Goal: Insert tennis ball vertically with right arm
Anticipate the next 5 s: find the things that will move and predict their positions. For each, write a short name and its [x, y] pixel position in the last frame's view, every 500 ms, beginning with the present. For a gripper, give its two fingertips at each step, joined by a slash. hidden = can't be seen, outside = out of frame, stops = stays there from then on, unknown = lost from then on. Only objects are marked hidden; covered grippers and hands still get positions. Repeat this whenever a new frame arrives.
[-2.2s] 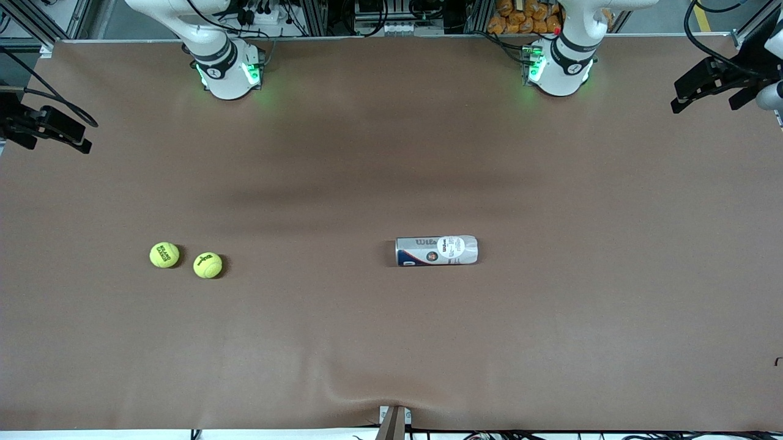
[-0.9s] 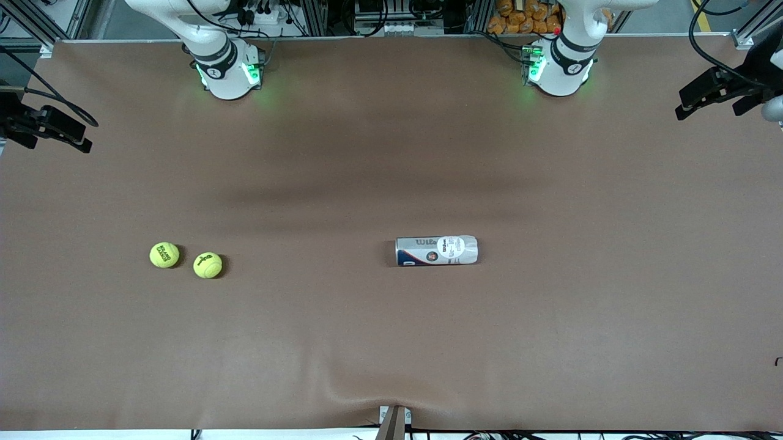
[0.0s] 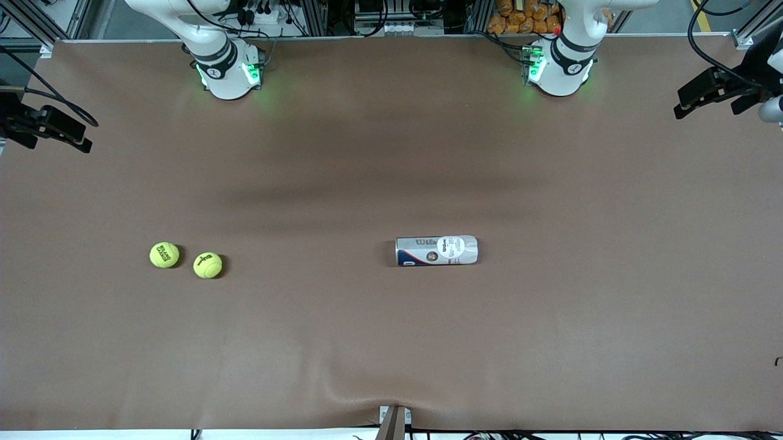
robot's left gripper: [677, 115]/[730, 109] [675, 112]/[728, 106] [674, 112]/[727, 106] [657, 115]/[709, 112] [587, 148]/[637, 153] [495, 180]/[537, 197] [445, 203]/[472, 231] [422, 207]/[436, 240] [421, 219]/[426, 253] [419, 223]/[421, 256] [416, 227]/[418, 259]

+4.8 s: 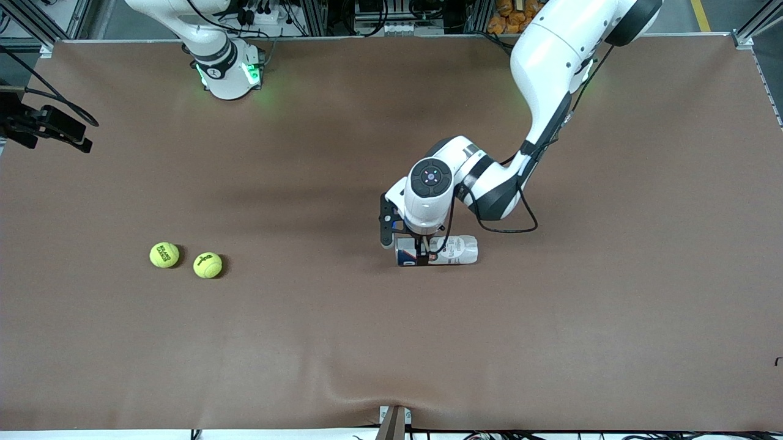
white and blue tennis ball can: [437, 251] [437, 251] [437, 251] [437, 251] [438, 249] [438, 249] [438, 249] [438, 248] [436, 249] [425, 249] [378, 245]
robot's left gripper: [418, 225]/[420, 257] [415, 229]/[417, 261] [418, 232]/[419, 263] [429, 237]/[428, 268] [439, 229]/[437, 260] [446, 231]/[444, 262] [450, 233]/[448, 264] [450, 234]/[448, 263] [452, 239]/[450, 263] [441, 238]/[440, 261] [384, 233]/[386, 255]

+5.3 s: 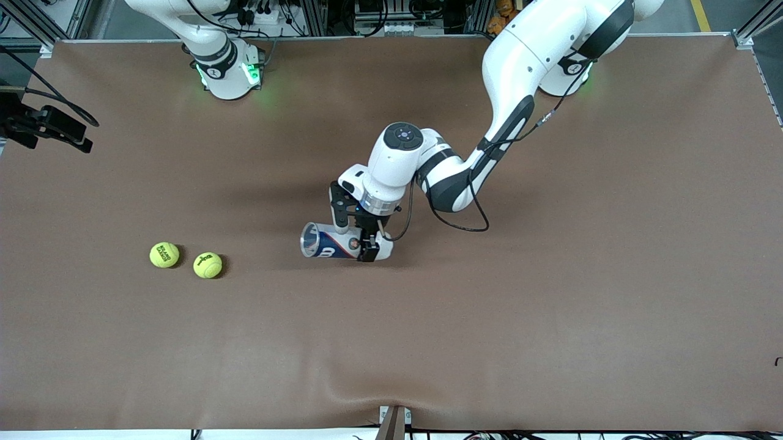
white and blue tennis ball can: [347, 242] [325, 244] [327, 244] [332, 245] [338, 243] [343, 240] stops
yellow tennis ball: [208, 265] [208, 265] [208, 265] [208, 265] [208, 265] [208, 265] [209, 265] [209, 266] [213, 270] [232, 275] [269, 272]
robot's left gripper: [355, 238]/[360, 260] [328, 242]/[338, 265] [326, 244]/[337, 265] [331, 245]/[343, 266] [332, 244]/[346, 266] [338, 241]/[352, 265] [340, 240]/[356, 265] [340, 239]/[356, 266] [337, 236]/[353, 263] stops
robot's right gripper: [38, 144]/[88, 148] [45, 150]/[95, 153] [70, 198]/[116, 203] [111, 235]/[148, 244] [156, 252]/[189, 264] [176, 259]/[206, 272] [190, 258]/[219, 271] [194, 257]/[220, 269] [194, 264]/[214, 274] [211, 268]/[229, 284] [259, 265]/[274, 286]

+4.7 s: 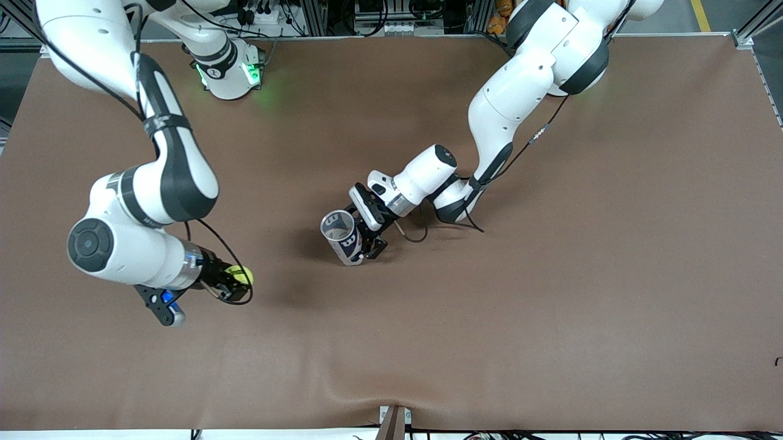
yellow tennis ball: [240, 277] [289, 266] [331, 237] [339, 221] hidden hidden [350, 246] stops
robot's right gripper: [230, 270]/[246, 288] [282, 256]/[296, 278] [322, 226]/[338, 248] [328, 210]/[344, 231] [331, 210]/[349, 232] [324, 206]/[347, 237] [234, 237]/[257, 270] [134, 249]/[164, 272] [130, 257]/[162, 272] [142, 247]/[173, 260] [149, 244]/[178, 256]

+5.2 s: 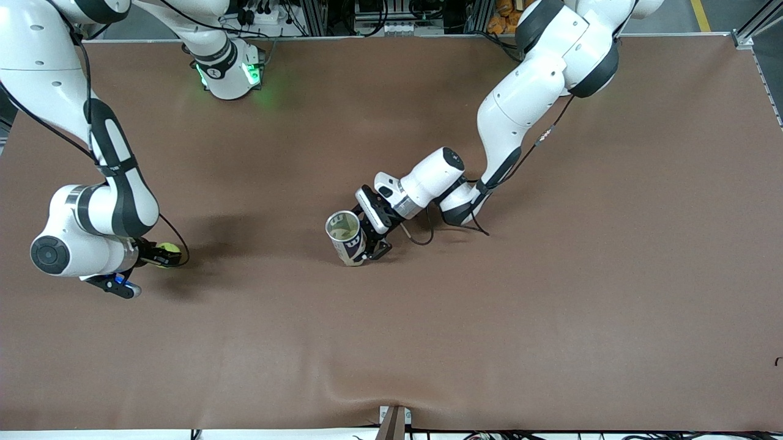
yellow tennis ball: [168, 254] [174, 258] [180, 261] [210, 256] [273, 239] [335, 222] [345, 224] [346, 234] stops
robot's left gripper: [342, 237]/[355, 261] [342, 237]/[355, 261] [342, 237]/[355, 261] [342, 237]/[355, 260] [342, 237]/[355, 260] [342, 237]/[355, 260] [342, 237]/[355, 261] [342, 237]/[355, 261] [343, 236]/[356, 260] [348, 231]/[363, 257] [371, 240]/[389, 266]
robot's right gripper: [153, 245]/[176, 255] [155, 246]/[173, 254] [149, 249]/[168, 258] [213, 249]/[229, 265] [289, 228]/[303, 248] [328, 207]/[342, 227] [339, 210]/[354, 231] [331, 207]/[353, 238] [276, 234]/[294, 270] [223, 256]/[244, 288] [155, 270]/[182, 294]

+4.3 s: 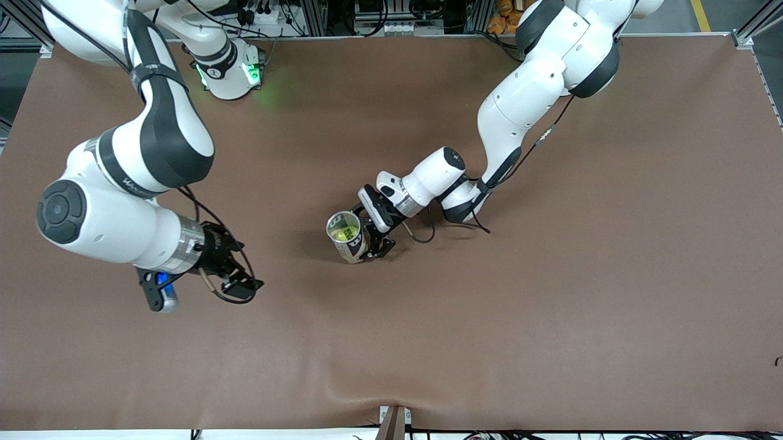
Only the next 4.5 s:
robot's left gripper: [345, 231]/[360, 258] [363, 235]/[379, 260] [385, 252]/[406, 277] [428, 286]/[457, 306] [467, 297]/[501, 313] [525, 269]/[567, 282] [589, 221]/[639, 230] [686, 194]/[742, 193] [684, 154]/[737, 152] [658, 124]/[710, 124]
robot's right gripper: [240, 249]/[258, 285] [173, 270]/[199, 296] [138, 253]/[171, 274] [89, 201]/[130, 219] [75, 169]/[120, 179] [73, 153]/[119, 162] [73, 155]/[121, 158] [59, 146]/[109, 148] stops

